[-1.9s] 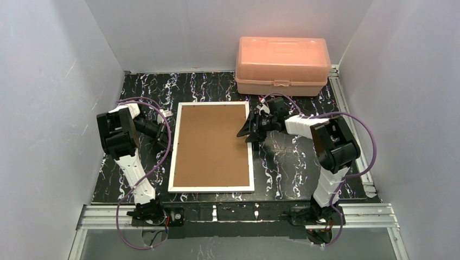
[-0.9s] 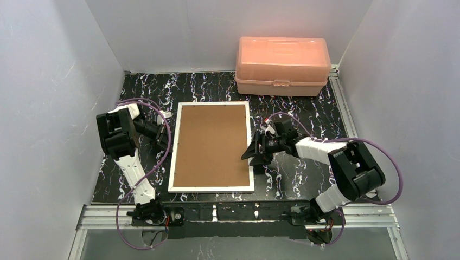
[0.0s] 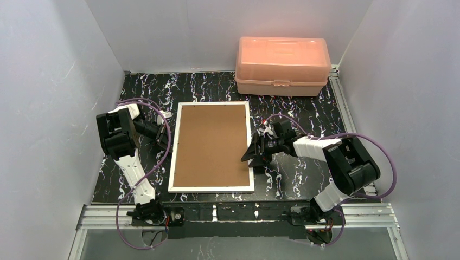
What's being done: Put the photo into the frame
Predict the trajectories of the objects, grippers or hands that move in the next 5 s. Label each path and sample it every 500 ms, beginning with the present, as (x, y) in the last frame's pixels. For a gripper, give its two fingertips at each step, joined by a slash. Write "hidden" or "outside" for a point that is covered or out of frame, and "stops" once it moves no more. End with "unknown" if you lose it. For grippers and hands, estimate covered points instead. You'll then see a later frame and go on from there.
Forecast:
white picture frame with brown backing: (212, 146) (212, 146) (212, 146) (212, 146) (212, 146) (203, 141) (197, 139) (195, 139) (199, 144) (203, 149) (208, 153)
robot's left gripper: (173, 152)/(173, 152) (173, 152)/(173, 152) (173, 152)/(173, 152) (172, 152)/(172, 152) (165, 152)/(165, 152) (167, 169)/(167, 169) (167, 173)/(167, 173) (162, 126)/(162, 126) (150, 109)/(151, 109) (154, 120)/(155, 120) (161, 143)/(161, 143)
robot's right gripper: (241, 160)/(249, 166) (240, 159)/(248, 165) (237, 160)/(245, 165) (233, 143)/(241, 147) (245, 148)/(259, 152) (230, 128)/(243, 132) (206, 110)/(219, 111) (225, 121)/(240, 120) (234, 151)/(247, 157) (234, 148)/(246, 154) (247, 127)/(259, 135)

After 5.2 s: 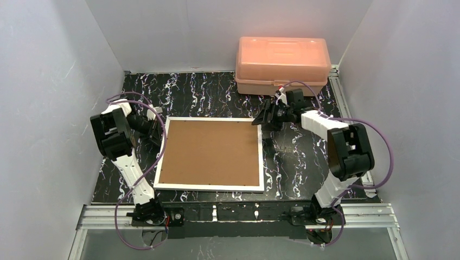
robot's right gripper: (252, 123)/(261, 128) (248, 130)/(257, 135) (248, 134)/(257, 139) (250, 133)/(259, 138) (251, 132)/(261, 138) (251, 132)/(260, 138) (250, 131)/(258, 137) (250, 132)/(258, 137) (249, 132)/(258, 137) (248, 132)/(256, 138) (245, 132)/(256, 137)

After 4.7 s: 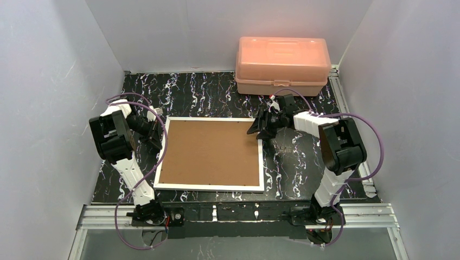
robot's left gripper: (163, 148)/(163, 148) (162, 148)/(162, 148) (162, 148)/(162, 148) (162, 149)/(162, 148) (162, 149)/(162, 149) (162, 149)/(162, 148) (162, 146)/(163, 146) (151, 128)/(154, 128) (150, 128)/(155, 128) (155, 140)/(160, 143) (166, 149)/(169, 164)
robot's right gripper: (247, 133)/(256, 138) (244, 128)/(255, 133) (252, 158)/(262, 165) (251, 159)/(261, 165) (250, 159)/(259, 166) (247, 160)/(255, 166) (233, 152)/(246, 148) (222, 188)/(228, 176) (222, 193)/(225, 181) (222, 188)/(223, 183) (221, 183)/(223, 179)

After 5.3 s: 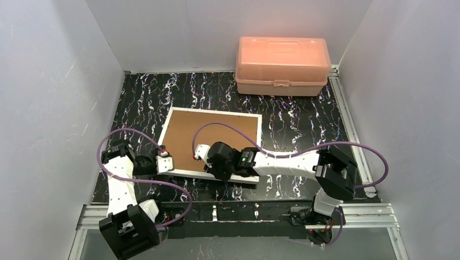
robot's right gripper: (217, 176)/(218, 173) (209, 161)/(210, 160) (212, 177)/(216, 170) (213, 180)/(216, 173) (213, 179)/(216, 172) (212, 178)/(214, 171) (212, 174)/(213, 173) (209, 166)/(210, 164) (210, 173)/(213, 166) stops

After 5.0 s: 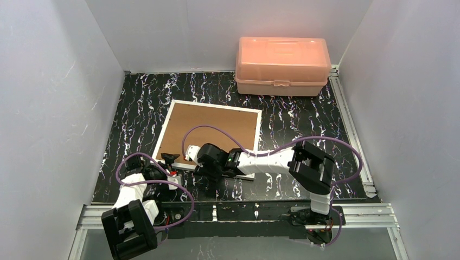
white picture frame with brown backing: (210, 138) (210, 138) (211, 138) (212, 136) (213, 131) (213, 130) (214, 130) (214, 128) (216, 124) (218, 120) (218, 118)
robot's left gripper: (180, 157)/(182, 173) (180, 157)/(183, 173) (181, 156)/(183, 173) (185, 155)/(186, 171) (186, 151)/(187, 162) (182, 143)/(183, 158) (180, 150)/(180, 165) (185, 147)/(185, 162) (195, 139)/(192, 151) stops
robot's right gripper: (210, 174)/(214, 165) (211, 171)/(212, 167) (211, 169)/(211, 169) (211, 168)/(211, 167) (203, 159)/(203, 159) (222, 137)/(235, 128) (219, 152)/(229, 143) (215, 166)/(220, 157) (218, 156)/(222, 151) (216, 150)/(219, 146) (216, 146)/(216, 145)

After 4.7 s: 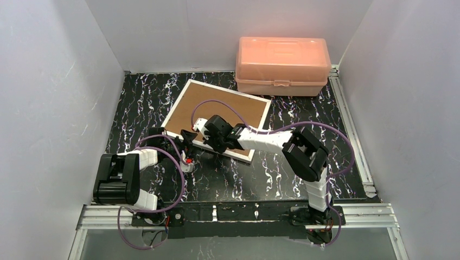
white picture frame with brown backing: (218, 118) (218, 118) (218, 118) (218, 118) (218, 118) (219, 118) (219, 118) (221, 118) (222, 117) (221, 114) (222, 108)
robot's left gripper: (197, 136)/(194, 149) (198, 137)/(195, 150) (195, 137)/(192, 145) (202, 144)/(197, 151) (204, 143)/(201, 149) (203, 145)/(202, 146) (203, 144)/(203, 145) (205, 143)/(205, 144) (206, 140)/(206, 142) (209, 130)/(202, 150) (210, 131)/(205, 150)
robot's right gripper: (217, 147)/(217, 147) (218, 137)/(218, 137) (227, 147)/(235, 139) (247, 143)/(265, 143) (254, 149)/(269, 154) (254, 149)/(268, 157) (250, 144)/(260, 154) (248, 143)/(255, 156) (250, 145)/(252, 150) (250, 140)/(252, 145) (252, 133)/(253, 138)

